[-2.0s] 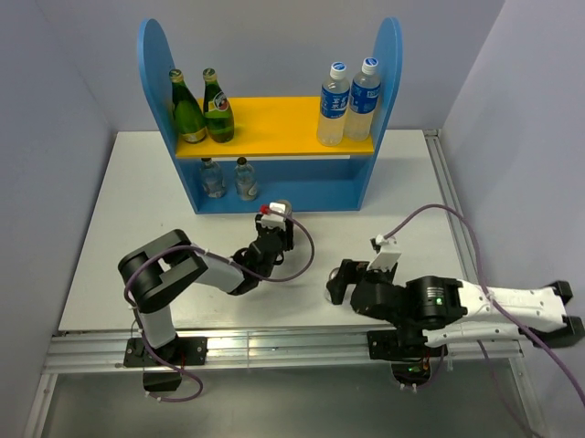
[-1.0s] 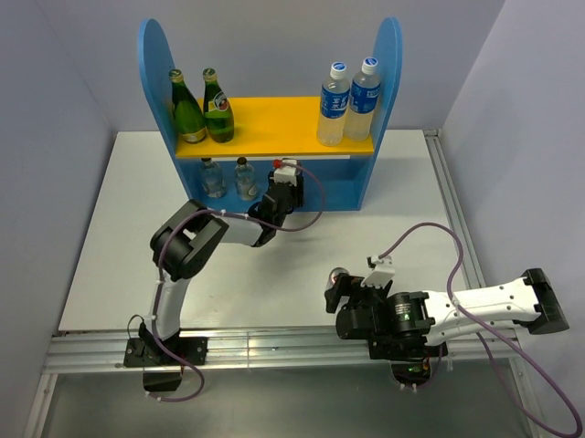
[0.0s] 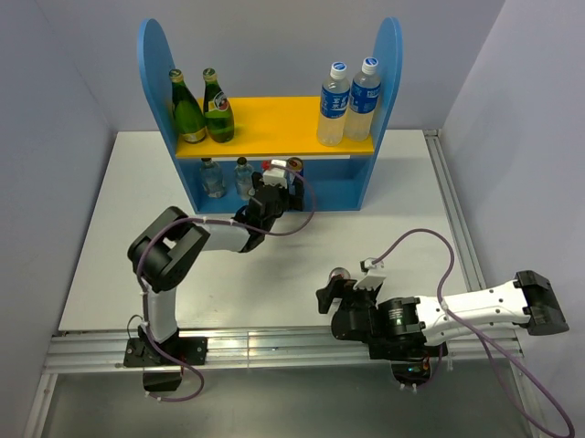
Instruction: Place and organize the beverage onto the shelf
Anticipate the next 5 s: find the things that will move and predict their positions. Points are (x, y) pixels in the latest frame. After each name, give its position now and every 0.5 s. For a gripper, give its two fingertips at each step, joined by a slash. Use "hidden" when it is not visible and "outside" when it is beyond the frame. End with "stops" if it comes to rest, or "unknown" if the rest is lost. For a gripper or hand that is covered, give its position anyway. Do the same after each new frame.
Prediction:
blue and silver can: (294, 176) (294, 176) (294, 176) (294, 176) (294, 176) (294, 175) (294, 172) (294, 169) (294, 168) stops
blue and silver can: (335, 285) (337, 283) (338, 273) (326, 232) (323, 197) (318, 181) hidden hidden hidden hidden hidden
blue and yellow shelf: (273, 133) (273, 133) (273, 133) (273, 133) (273, 133) (273, 132) (274, 129) (274, 126) stops
robot's left gripper: (276, 185)/(303, 190) (275, 196)/(303, 203) (262, 212)/(291, 218) (235, 217)/(265, 220) (227, 223)/(256, 226) (226, 225)/(256, 227) (224, 224)/(252, 226) stops
robot's right gripper: (319, 291)/(347, 292) (319, 282)/(346, 284) (323, 275)/(343, 277) (308, 225)/(327, 229) (314, 195)/(332, 200) (304, 182)/(322, 186) (302, 176)/(319, 180) (297, 174)/(322, 179) (301, 174)/(318, 178) (304, 173)/(321, 177) (309, 165)/(326, 169)

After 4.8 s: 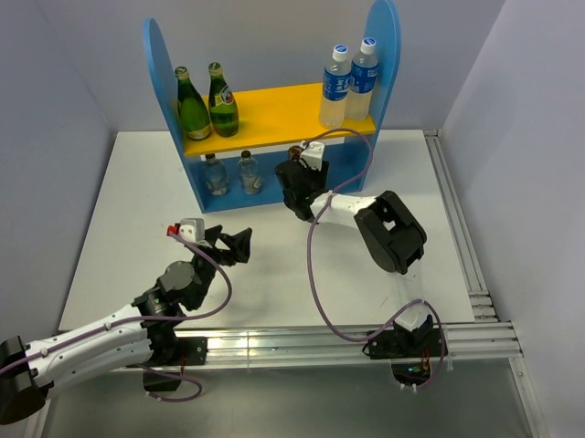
robot's left gripper: (222, 226)/(250, 228) (222, 226)/(250, 229) (223, 227)/(251, 230) (224, 229)/(253, 231) (223, 229)/(252, 231) (222, 228)/(251, 230) (221, 228)/(250, 229) (221, 228)/(250, 229) (221, 228)/(250, 230) (215, 221)/(246, 219) (182, 188)/(217, 177)
robot's right gripper: (308, 168)/(325, 172) (309, 163)/(327, 167) (311, 157)/(339, 164) (311, 165)/(340, 173) (320, 173)/(330, 176) (319, 171)/(323, 172) (322, 163)/(322, 164) (317, 169)/(322, 171) (299, 170)/(322, 175) (281, 190)/(311, 191) (353, 186)/(387, 190)

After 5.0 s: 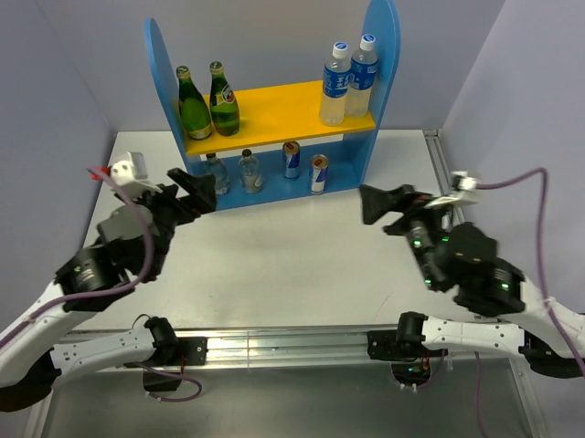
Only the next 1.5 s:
robot's right gripper: (361, 185)/(394, 190) (374, 194)/(409, 197) (369, 196)/(405, 198) (369, 195)/(404, 197)

